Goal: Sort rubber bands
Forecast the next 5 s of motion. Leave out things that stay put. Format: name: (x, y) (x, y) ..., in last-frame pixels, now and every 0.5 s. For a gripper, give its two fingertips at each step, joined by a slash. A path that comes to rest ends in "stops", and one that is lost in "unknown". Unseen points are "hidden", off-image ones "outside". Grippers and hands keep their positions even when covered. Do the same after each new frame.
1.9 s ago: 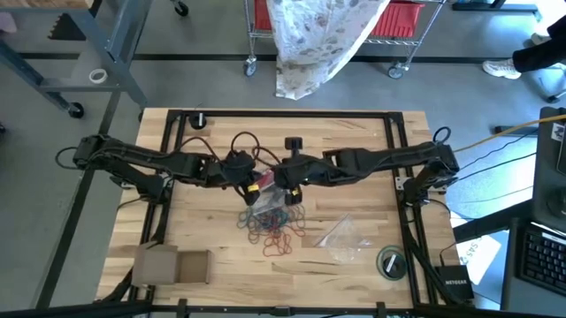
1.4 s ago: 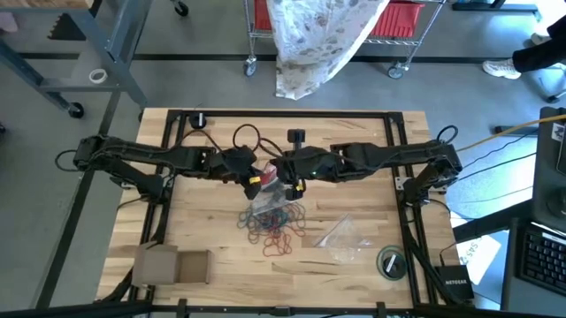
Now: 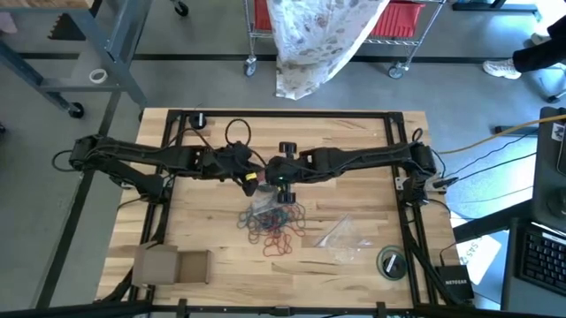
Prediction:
red rubber band: (296, 213) (296, 213) hidden hidden hidden (290, 205) (271, 187) (264, 180) stops
robot's right gripper: (275, 172)/(275, 172) (269, 173)/(270, 169) (288, 205)/(286, 193) (287, 206)/(287, 197) (286, 203)/(286, 202) (288, 199)/(288, 199) (266, 177)/(266, 177) (263, 174)/(263, 174) (272, 176)/(272, 176) (271, 174)/(271, 173) (275, 177)/(277, 165)

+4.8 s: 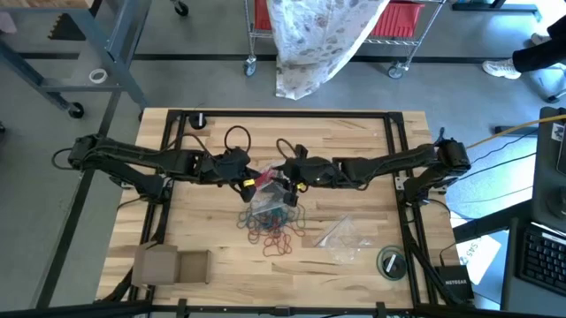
red rubber band: (295, 229) (295, 229) (295, 229) hidden hidden hidden hidden hidden (285, 197) (275, 181) (272, 182)
robot's left gripper: (260, 174)/(260, 174) (260, 174)/(260, 174) (258, 175)/(258, 175) (258, 175)/(258, 175) (259, 175)/(259, 175) (259, 175)/(259, 175) (259, 175)/(259, 175) (259, 176)/(259, 176) (264, 187)/(264, 187) stops
robot's right gripper: (271, 176)/(273, 168) (280, 189)/(280, 177) (295, 224)/(293, 212) (297, 233)/(298, 223) (293, 235)/(293, 224) (292, 233)/(292, 228) (304, 230)/(304, 230) (303, 217)/(303, 217) (278, 185)/(278, 185) (276, 169)/(276, 169) (273, 170)/(273, 170)

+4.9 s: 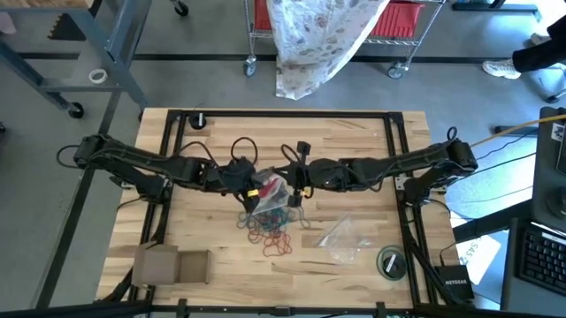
red rubber band: (273, 181) (268, 184) (265, 184) (264, 182) (264, 184) (264, 188) (264, 190) (263, 187) (259, 182) stops
robot's left gripper: (264, 186)/(264, 186) (267, 181)/(267, 181) (267, 176)/(267, 176) (265, 176)/(265, 176) (265, 179)/(265, 179) (265, 184)/(265, 184) (263, 184)/(263, 184) (262, 180)/(262, 180) (257, 176)/(257, 176) stops
robot's right gripper: (273, 170)/(273, 170) (270, 179)/(270, 179) (274, 184)/(274, 184) (272, 181)/(275, 172) (284, 194)/(284, 183) (278, 197)/(276, 187) (277, 192)/(277, 192) (280, 199)/(280, 192) (291, 235)/(289, 226) (288, 240)/(288, 234) (291, 229)/(291, 229)

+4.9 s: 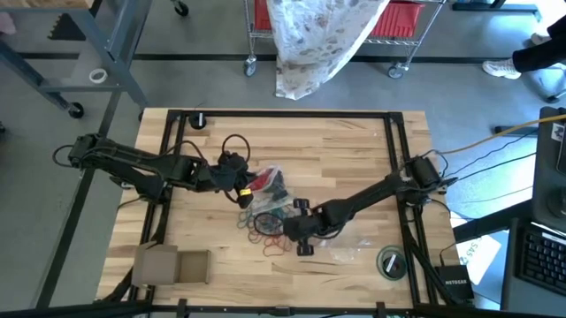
clear plastic bag holding red bands: (268, 191) (266, 192) (266, 198) (266, 197) (265, 196) (265, 196) (266, 194) (267, 193) (270, 198) (272, 209) (272, 216)
red rubber band: (259, 183) (260, 189) (260, 196) (261, 195) (262, 194) (262, 194) (261, 192) (260, 191) (262, 197) (262, 208) (264, 219)
red rubber band: (259, 183) (260, 189) (260, 196) (261, 195) (262, 194) (262, 194) (261, 192) (260, 191) (262, 197) (262, 208) (264, 219)
red rubber band: (284, 243) (279, 230) (266, 194) (264, 188) (264, 191) (264, 193) (263, 191) (263, 189) (264, 195) (264, 206) (266, 218)
red rubber band: (274, 250) (274, 250) (274, 250) (274, 250) (274, 250) (274, 250) (274, 250) (274, 250) (274, 250) (280, 249) (284, 242)
robot's left gripper: (258, 177)/(258, 177) (258, 185)/(258, 185) (260, 191)/(260, 191) (260, 190)/(260, 190) (262, 188)/(262, 188) (264, 186)/(264, 186) (259, 187)/(259, 187) (258, 187)/(258, 187) (261, 193)/(261, 193) (261, 201)/(261, 201) (264, 216)/(264, 216)
robot's right gripper: (291, 230)/(291, 230) (280, 213)/(280, 212) (265, 186)/(265, 186) (263, 172)/(263, 172) (265, 178)/(265, 178) (267, 187)/(267, 183) (284, 226)/(282, 214) (284, 242)/(281, 231) (280, 249)/(277, 239) (283, 242)/(282, 242) (290, 240)/(290, 240)

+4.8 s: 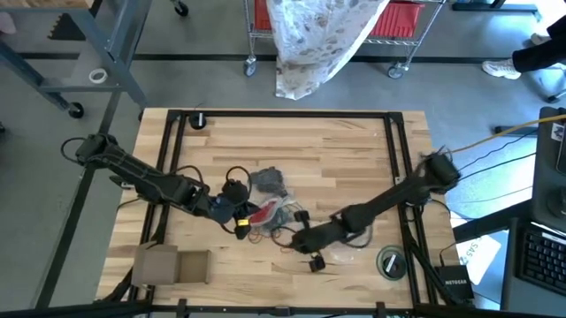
red rubber band: (261, 215) (268, 224) (273, 229) (273, 226) (271, 218) (269, 207) (267, 202) (267, 205) (267, 210) (266, 215) (266, 216)
red rubber band: (261, 215) (268, 224) (273, 229) (273, 226) (271, 218) (269, 207) (267, 202) (267, 205) (267, 210) (266, 215) (266, 216)
red rubber band: (264, 213) (270, 223) (274, 229) (274, 225) (273, 217) (271, 205) (269, 201) (268, 203) (268, 208) (268, 213) (267, 215)
red rubber band: (287, 248) (282, 235) (279, 225) (279, 220) (277, 212) (274, 202) (271, 197) (271, 200) (271, 205) (271, 210) (270, 212)
robot's left gripper: (260, 209)/(260, 209) (272, 221)/(272, 221) (272, 225)/(272, 225) (273, 219)/(273, 219) (273, 219)/(273, 219) (265, 197)/(265, 197) (265, 198)/(265, 198) (264, 199)/(264, 199) (264, 203)/(264, 203) (264, 212)/(264, 213) (265, 213)/(265, 213)
robot's right gripper: (290, 245)/(290, 245) (283, 229)/(283, 229) (282, 219)/(282, 219) (286, 226)/(286, 226) (284, 230)/(283, 221) (282, 245)/(281, 236) (274, 240)/(273, 234) (275, 238)/(275, 238) (281, 238)/(281, 237) (276, 223)/(276, 223) (270, 201)/(270, 200)

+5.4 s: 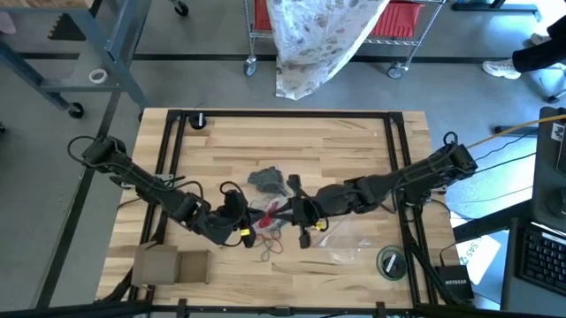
red rubber band: (270, 214) (272, 212) (273, 209) (271, 203) (270, 203) (270, 202) (270, 202) (269, 206) (268, 212) stops
red rubber band: (274, 245) (274, 245) (274, 245) (274, 245) (274, 245) (274, 245) hidden hidden (272, 232) stops
robot's right gripper: (268, 214)/(268, 214) (271, 211)/(271, 211) (280, 222)/(279, 209) (286, 243)/(285, 231) (280, 245)/(283, 235) (281, 242)/(282, 239) (290, 237)/(290, 237) (285, 225)/(285, 225) (279, 218)/(279, 218) (283, 223)/(283, 223) (288, 243)/(288, 232)

